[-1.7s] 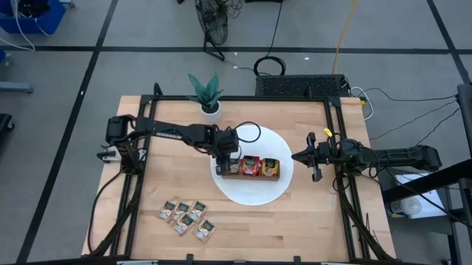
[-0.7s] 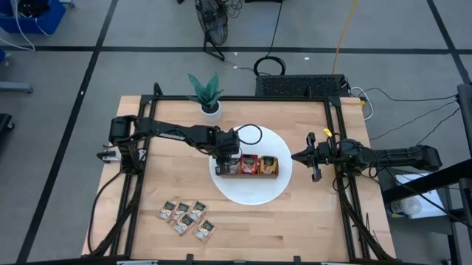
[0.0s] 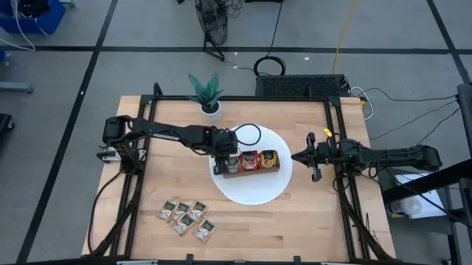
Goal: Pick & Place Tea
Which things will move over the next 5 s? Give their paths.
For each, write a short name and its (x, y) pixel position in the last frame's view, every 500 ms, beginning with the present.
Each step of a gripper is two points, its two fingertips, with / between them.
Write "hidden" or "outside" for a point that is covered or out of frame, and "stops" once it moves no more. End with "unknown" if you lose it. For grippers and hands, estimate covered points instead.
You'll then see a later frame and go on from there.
robot's left gripper: (228, 156)/(228, 156) (231, 165)/(231, 165) (234, 169)/(234, 169) (234, 173)/(234, 173) (228, 163)/(228, 163) (230, 160)/(230, 160) (229, 167)/(229, 168) (228, 168)/(228, 169) (227, 160)/(227, 160) (227, 155)/(227, 155) (225, 171)/(225, 171)

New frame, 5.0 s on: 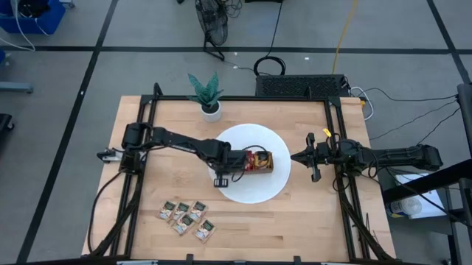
robot's left gripper: (225, 171)/(225, 171) (225, 171)/(225, 171) (225, 167)/(225, 167) (225, 160)/(225, 160) (224, 156)/(224, 157) (214, 155)/(221, 164) (214, 155)/(220, 162) (217, 158)/(222, 165) (222, 162)/(222, 162) (227, 152)/(227, 152) (230, 148)/(230, 148)

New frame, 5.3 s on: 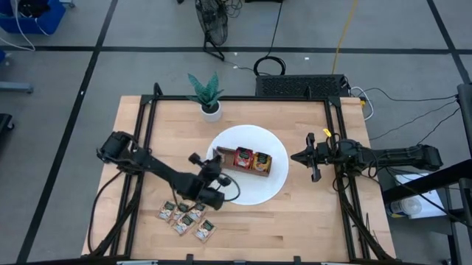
beige tea packet: (218, 156) (221, 154) (226, 153) (229, 149) (231, 151) (230, 153) (228, 155) hidden hidden hidden hidden
robot's left gripper: (221, 153)/(221, 153) (225, 151)/(225, 151) (228, 149)/(228, 149) (231, 150)/(232, 151) (231, 149)/(234, 154) (228, 150)/(231, 154) (230, 152)/(232, 157) (227, 158)/(227, 158) (224, 163)/(224, 163) (224, 160)/(224, 160) (225, 154)/(225, 154)

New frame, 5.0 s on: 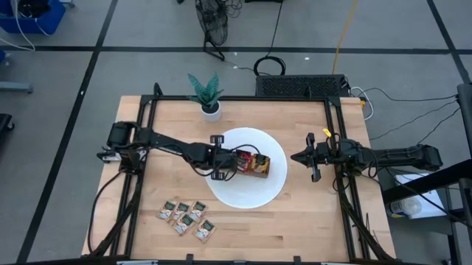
robot's left gripper: (225, 154)/(225, 154) (225, 160)/(225, 161) (223, 166)/(223, 166) (223, 156)/(223, 156) (223, 151)/(223, 152) (224, 153)/(224, 153) (225, 151)/(225, 152) (188, 173)/(189, 177) (154, 212)/(165, 219) stops

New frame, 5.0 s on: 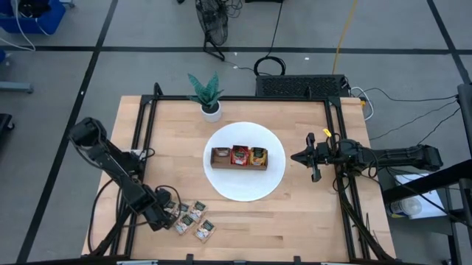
beige tea packet: (167, 211) (171, 205) (174, 201) (175, 202) (176, 188) (188, 168) (214, 150) (222, 151) (223, 151) stops
robot's left gripper: (157, 214)/(166, 220) (167, 205)/(175, 210) (168, 203)/(177, 207) (167, 204)/(175, 207) (173, 203)/(173, 203) (189, 161)/(190, 162) (214, 149)/(214, 149) (221, 150)/(221, 151) (220, 148)/(222, 150) (221, 149)/(223, 151) (219, 146)/(226, 154)

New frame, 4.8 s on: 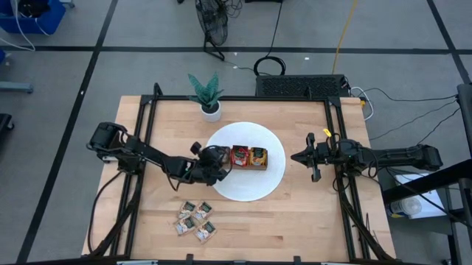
robot's left gripper: (219, 148)/(225, 154) (219, 144)/(226, 153) (226, 161)/(226, 161) (224, 160)/(224, 160) (223, 159)/(223, 159) (220, 163)/(220, 163) (220, 157)/(220, 157) (217, 153)/(217, 153) (220, 153)/(220, 153) (204, 188)/(205, 192) (183, 220)/(187, 233)

